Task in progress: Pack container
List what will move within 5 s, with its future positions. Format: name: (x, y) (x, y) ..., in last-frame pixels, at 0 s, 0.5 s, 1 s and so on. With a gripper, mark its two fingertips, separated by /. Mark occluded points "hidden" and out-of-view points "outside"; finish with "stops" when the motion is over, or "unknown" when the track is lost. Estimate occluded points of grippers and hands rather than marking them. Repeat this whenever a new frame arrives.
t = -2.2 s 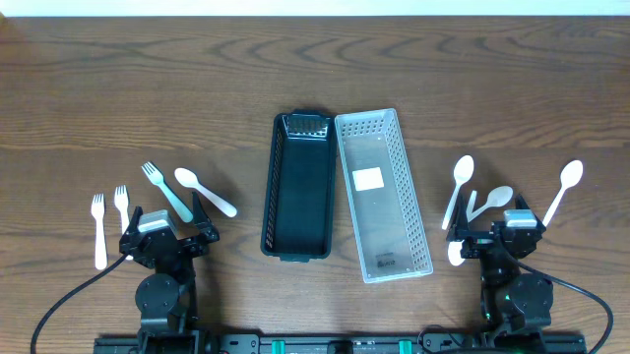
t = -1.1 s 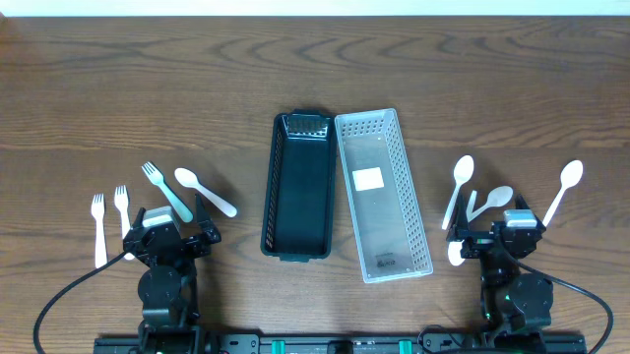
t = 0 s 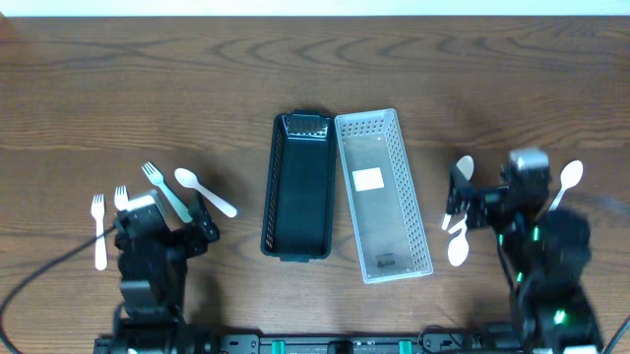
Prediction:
clear perforated basket: (383, 196) (383, 196) (383, 196) (382, 192) (379, 177) (379, 176) (379, 176) (377, 176) (371, 176) stops
robot's left gripper: (146, 208)/(198, 194) (150, 207)/(203, 194) (183, 202)/(184, 201) (183, 202)/(184, 202) (183, 202)/(184, 202) (183, 202)/(184, 202) (224, 213)/(225, 213) (249, 228)/(250, 228) (260, 230)/(261, 230) (265, 226)/(266, 226) (251, 203)/(259, 204)
robot's right gripper: (450, 163)/(506, 155) (422, 121)/(452, 109) (368, 122)/(368, 122) (357, 128)/(357, 128) (366, 101)/(366, 101) (374, 107)/(374, 107) (448, 144)/(448, 144) (435, 202)/(435, 202) (403, 206)/(403, 206) (401, 202)/(401, 202) (425, 190)/(425, 190)

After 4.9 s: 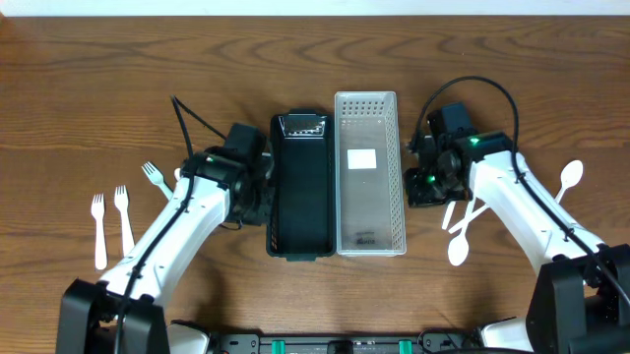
white plastic spoon: (458, 190) (458, 190) (458, 190) (458, 190) (457, 189) (454, 185) (453, 177) (393, 128) (361, 184) stops
robot's left gripper: (258, 214)/(260, 214) (209, 175)/(249, 181) (192, 180)/(234, 184) stops
robot's right gripper: (413, 198)/(413, 198) (456, 135)/(490, 138) (455, 158)/(484, 168) (445, 176)/(471, 187) (444, 186)/(462, 194) (452, 189)/(455, 190) (452, 175)/(453, 175) (390, 129)/(390, 129) (355, 172)/(371, 169) (434, 127)/(456, 132) (498, 177)/(514, 192)

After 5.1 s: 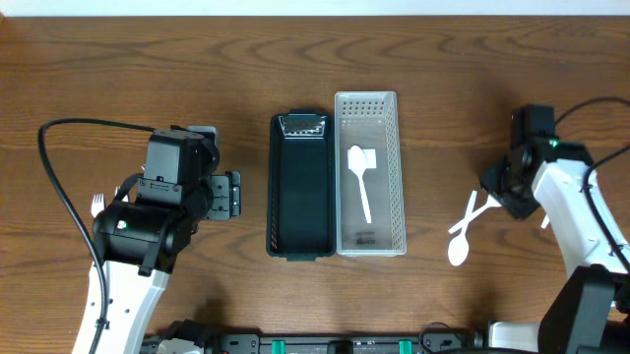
white plastic spoon: (483, 207) (483, 207) (483, 207) (485, 211) (486, 207) (474, 131) (394, 146) (388, 163) (382, 181) stops
white plastic spoon: (463, 231) (463, 231) (463, 231) (463, 231) (462, 230) (475, 229) stops
robot's right gripper: (493, 190)/(509, 205) (485, 202)/(501, 219) (483, 199)/(499, 216) (487, 206)/(494, 214) (488, 203)/(489, 204) (472, 126)/(473, 127) (391, 144)/(392, 144) (381, 162)/(382, 162) (376, 154)/(391, 151) (483, 155)/(512, 170) (468, 212)/(492, 229)

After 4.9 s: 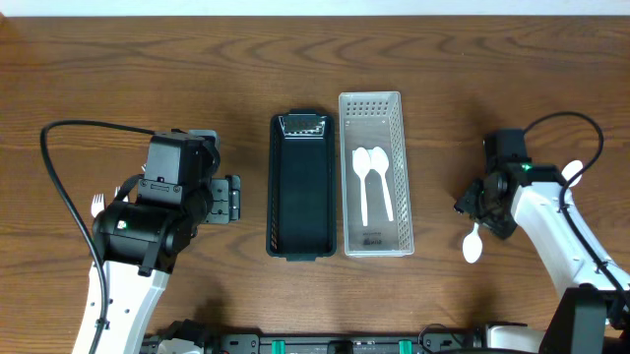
white plastic spoon: (475, 228) (475, 228) (475, 225) (474, 224) (431, 130) (369, 154) (370, 172) stops
robot's right gripper: (467, 207)/(491, 223) (472, 211)/(494, 228) (474, 218)/(481, 223) (476, 218)/(477, 219) (431, 116)/(432, 116) (365, 149)/(367, 149) (365, 143)/(381, 143) (532, 101)/(571, 123) (559, 166)/(597, 193) (541, 177)/(576, 202) (551, 184)/(562, 191)

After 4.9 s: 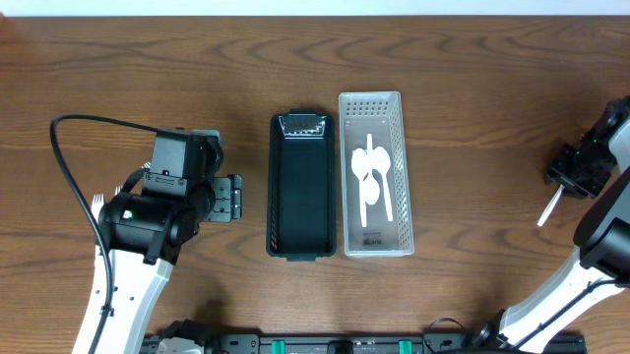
white plastic spoon: (560, 190) (543, 176) (466, 119) (398, 121) (370, 143) stops
robot's left gripper: (193, 186)/(235, 190) (193, 186)/(235, 190) (193, 186)/(235, 190) (193, 186)/(235, 190) (193, 186)/(235, 190) (177, 179)/(216, 166) (183, 197)/(213, 177) (192, 200)/(220, 180) (193, 198)/(220, 178) (193, 199)/(220, 179) (201, 193)/(209, 187)
robot's right gripper: (550, 183)/(563, 192) (556, 187)/(557, 188) (496, 112)/(497, 112) (380, 123)/(381, 123) (361, 139)/(378, 137) (443, 78)/(484, 80) (475, 107)/(513, 113) stops

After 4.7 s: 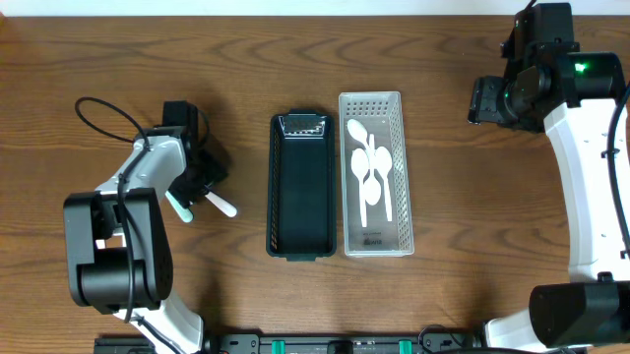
white spoon with wide handle: (206, 192) (206, 194) (207, 197) (255, 191) (303, 191) (304, 196) stops
robot's left gripper: (195, 198)/(215, 182) (203, 191)/(207, 189) (204, 197)/(207, 195) (257, 141)/(260, 141) (303, 188)/(309, 188) (265, 154)/(293, 156) (121, 157)/(157, 138) (140, 191)/(170, 170) (157, 198)/(185, 178) (161, 198)/(187, 179) (171, 194)/(179, 188)

